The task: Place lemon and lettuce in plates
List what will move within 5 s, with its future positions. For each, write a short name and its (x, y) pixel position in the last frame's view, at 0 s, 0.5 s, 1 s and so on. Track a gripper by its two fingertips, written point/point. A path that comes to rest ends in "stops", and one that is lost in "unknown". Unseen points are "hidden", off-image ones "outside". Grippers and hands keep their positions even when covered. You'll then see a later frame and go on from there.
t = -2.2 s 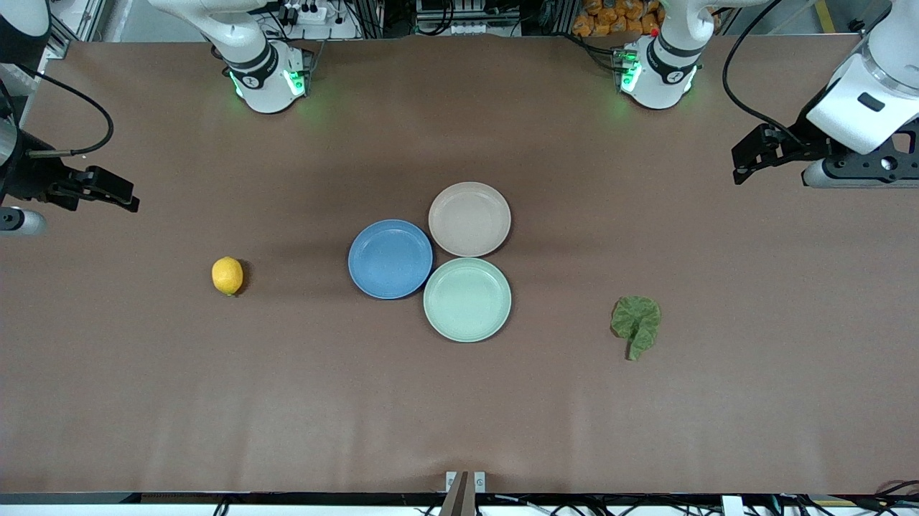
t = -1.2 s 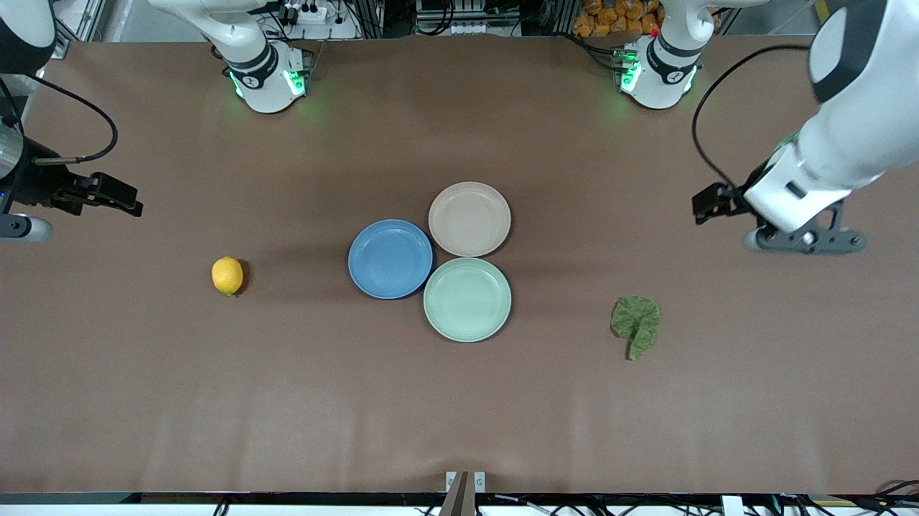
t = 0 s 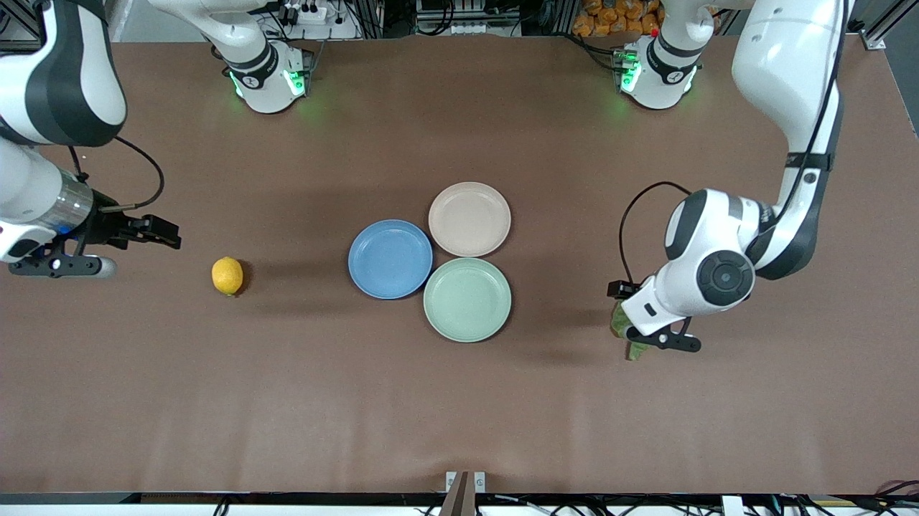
robot's left gripper: (618, 296)/(661, 304) (616, 314)/(657, 323) (619, 318)/(658, 330) (625, 325)/(663, 338) (622, 324)/(659, 338) (618, 322)/(655, 335) (619, 322)/(651, 333) (626, 327)/(632, 329) (617, 330)/(619, 330) (585, 307)/(586, 307) (547, 264)/(549, 264)
robot's right gripper: (129, 244)/(177, 244) (151, 258)/(195, 257) (173, 265)/(214, 263) (184, 274)/(223, 272) (194, 278)/(232, 275) (203, 278)/(240, 276) (209, 280)/(244, 278) (219, 279)/(242, 277) (219, 279)/(242, 278) (216, 282)/(240, 281) (226, 284)/(251, 283)

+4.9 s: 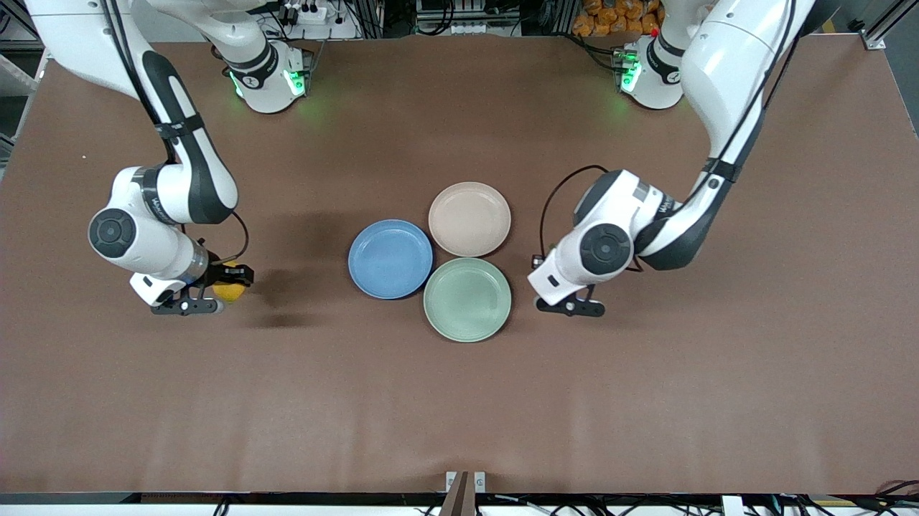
yellow lemon: (230, 284) (269, 279) (309, 275) (347, 264) (378, 255) (391, 255) stops
robot's left gripper: (553, 268)/(555, 268) (504, 231)/(506, 231) (481, 208)/(482, 208) (466, 202)/(490, 203) (469, 223)/(507, 222) (509, 262)/(548, 260) (555, 298)/(597, 294) (613, 323)/(656, 321) (624, 316)/(667, 314) (630, 287)/(671, 287) (662, 284)/(709, 282)
robot's right gripper: (222, 283)/(247, 282) (258, 286)/(283, 285) (300, 279)/(326, 278) (335, 265)/(361, 264) (366, 261)/(391, 260) (378, 258)/(403, 257) (381, 262)/(404, 260) (378, 262)/(405, 261) (371, 263)/(408, 261) (369, 277)/(408, 276) (336, 294)/(379, 295)

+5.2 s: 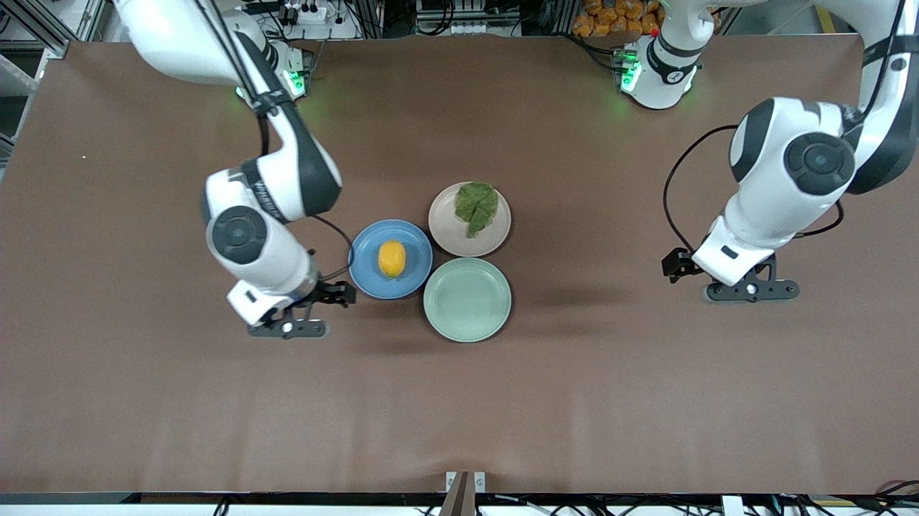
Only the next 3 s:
robot's left gripper: (673, 280)/(722, 278) (692, 251)/(746, 250) (715, 208)/(772, 207) (736, 196)/(795, 194) (746, 193)/(807, 190) stops
robot's right gripper: (301, 302)/(346, 302) (213, 307)/(260, 308) (136, 287)/(183, 294) (136, 249)/(183, 254) (114, 211)/(166, 216) (77, 202)/(136, 206) (30, 198)/(92, 203)

